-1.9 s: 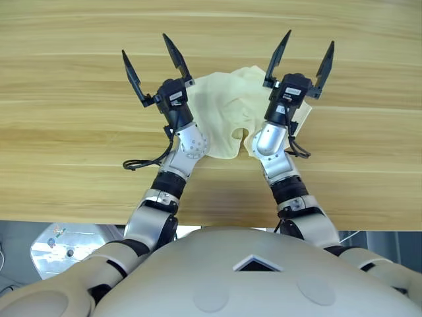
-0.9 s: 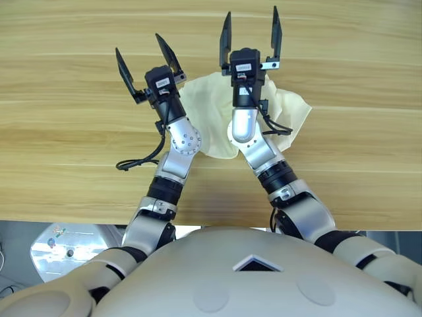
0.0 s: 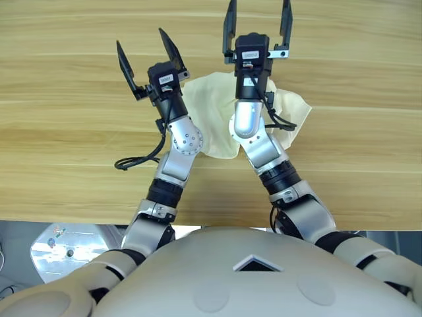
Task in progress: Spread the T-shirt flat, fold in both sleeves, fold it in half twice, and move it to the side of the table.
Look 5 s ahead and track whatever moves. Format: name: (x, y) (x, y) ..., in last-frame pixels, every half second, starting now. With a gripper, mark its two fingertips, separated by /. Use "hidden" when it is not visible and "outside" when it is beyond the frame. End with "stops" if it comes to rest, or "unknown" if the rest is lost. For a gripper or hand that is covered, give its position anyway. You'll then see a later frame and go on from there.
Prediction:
left gripper: (117, 40)/(160, 28) (106, 59)/(146, 44) (116, 71)/(154, 58) (125, 80)/(161, 70) (118, 65)/(154, 57) (103, 44)/(141, 44) (108, 53)/(145, 55) (135, 52)/(170, 59) (145, 53)/(182, 63) (145, 55)/(179, 62) (129, 60)/(161, 62)
right gripper: (234, 0)/(287, 0) (220, 3)/(268, 0) (226, 24)/(270, 19) (235, 39)/(277, 36) (292, 17)/(337, 17) (334, 34)/(366, 40) (308, 52)/(342, 50) (313, 54)/(346, 55) (318, 56)/(351, 58) (318, 59)/(350, 60) (312, 59)/(347, 60)

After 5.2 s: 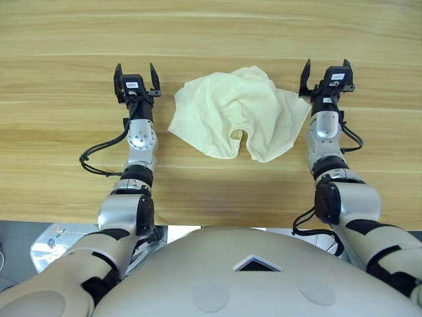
left gripper: (119, 63)/(151, 63) (119, 64)/(150, 63) (120, 64)/(154, 64) (123, 63)/(159, 63) (125, 63)/(159, 63) (122, 67)/(155, 67) (111, 67)/(144, 68) (111, 70)/(143, 66) (113, 65)/(146, 62) (115, 66)/(148, 64) (129, 77)/(160, 87)
right gripper: (309, 59)/(345, 59) (312, 58)/(346, 58) (316, 57)/(347, 57) (316, 58)/(348, 58) (316, 58)/(348, 58) (316, 58)/(347, 58) (317, 57)/(347, 59) (322, 54)/(353, 57) (315, 54)/(346, 54) (314, 54)/(346, 54) (323, 78)/(356, 70)

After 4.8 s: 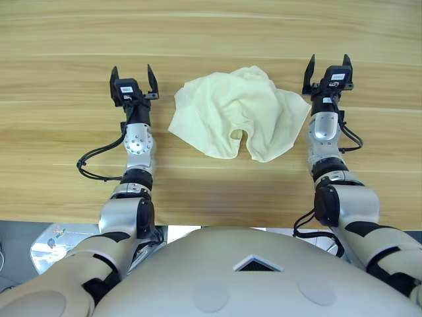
pale yellow T-shirt: (239, 112) (239, 113) (239, 113) (239, 113) (239, 114) (240, 113) (240, 112) (240, 110) (239, 110) (234, 116) (235, 122)
left gripper: (115, 66)/(148, 64) (148, 94)/(177, 122) (171, 106)/(188, 132) (195, 118)/(199, 143) (204, 120)/(205, 145) (206, 118)/(208, 142) (207, 121)/(208, 139) (208, 125)/(208, 136) (205, 127)/(204, 133) (187, 134)/(186, 138) (177, 169)/(177, 173)
right gripper: (314, 54)/(346, 54) (337, 113)/(372, 94) (311, 128)/(336, 107) (286, 144)/(300, 120) (274, 159)/(284, 135) (276, 155)/(286, 129) (281, 145)/(289, 123) (286, 141)/(288, 129) (286, 141)/(284, 136) (284, 152)/(282, 146) (305, 176)/(304, 170)

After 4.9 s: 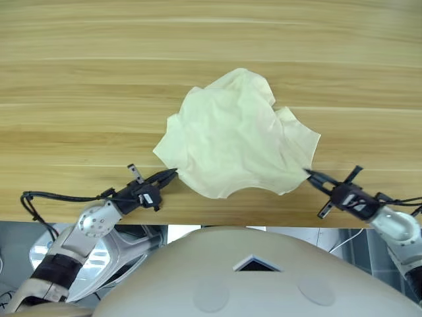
pale yellow T-shirt: (235, 139) (233, 57) (230, 24) (229, 72) (229, 109) stops
left gripper: (177, 169)/(177, 173) outside outside (150, 113)/(152, 117) (136, 134)/(145, 141) (84, 90)/(111, 98) (111, 115)/(128, 129) (133, 130)/(142, 148) (145, 125)/(148, 144) (147, 124)/(148, 136) (147, 128)/(147, 134)
right gripper: (305, 176)/(304, 170) outside outside (301, 122)/(302, 114) (280, 158)/(283, 146) (278, 116)/(293, 96) (284, 84)/(303, 63) (293, 67)/(316, 46) (303, 70)/(327, 51) (305, 70)/(329, 51) (306, 73)/(330, 54)

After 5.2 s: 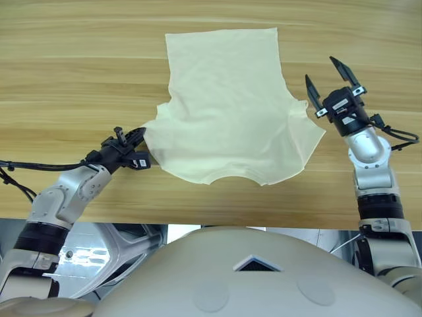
pale yellow T-shirt: (229, 110) (233, 108) (232, 109) (232, 110) (228, 114) (218, 122) stops
left gripper: (146, 127)/(146, 133) (177, 133)/(175, 139) (183, 136)/(184, 148) (188, 139)/(193, 156) (182, 140)/(191, 164) (158, 138)/(173, 169) (151, 114)/(180, 149) (143, 90)/(181, 127) (149, 91)/(188, 127) (152, 95)/(190, 129) (149, 98)/(187, 130)
right gripper: (306, 74)/(330, 56) (307, 78)/(330, 61) (315, 80)/(339, 63) (323, 81)/(348, 64) (323, 100)/(343, 83) (309, 142)/(320, 127) (303, 161)/(310, 146) (298, 163)/(304, 148) (295, 162)/(296, 153) (291, 159)/(288, 153) (285, 159)/(282, 154)

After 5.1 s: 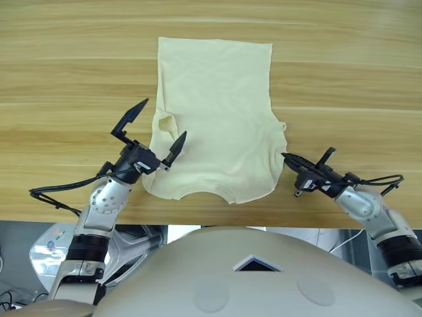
pale yellow T-shirt: (215, 122) (214, 121) (213, 121) (212, 120) (212, 120) (215, 123) (219, 127) (218, 134) (215, 132) (212, 127) (210, 124)
left gripper: (148, 98)/(187, 131) (151, 100)/(189, 132) (154, 101)/(191, 132) (157, 103)/(193, 134) (112, 94)/(153, 123) (100, 112)/(125, 140) (162, 150)/(164, 180) (171, 162)/(172, 192) (159, 155)/(163, 186) (146, 142)/(152, 174) (144, 135)/(148, 169)
right gripper: (284, 159)/(281, 154) (274, 159)/(271, 154) (264, 160)/(261, 154) (255, 162)/(256, 151) (266, 157)/(276, 136) (294, 152)/(305, 132) (292, 165)/(298, 147) (287, 174)/(290, 157) (287, 145)/(294, 124) (265, 109)/(274, 86) (235, 90)/(240, 69)

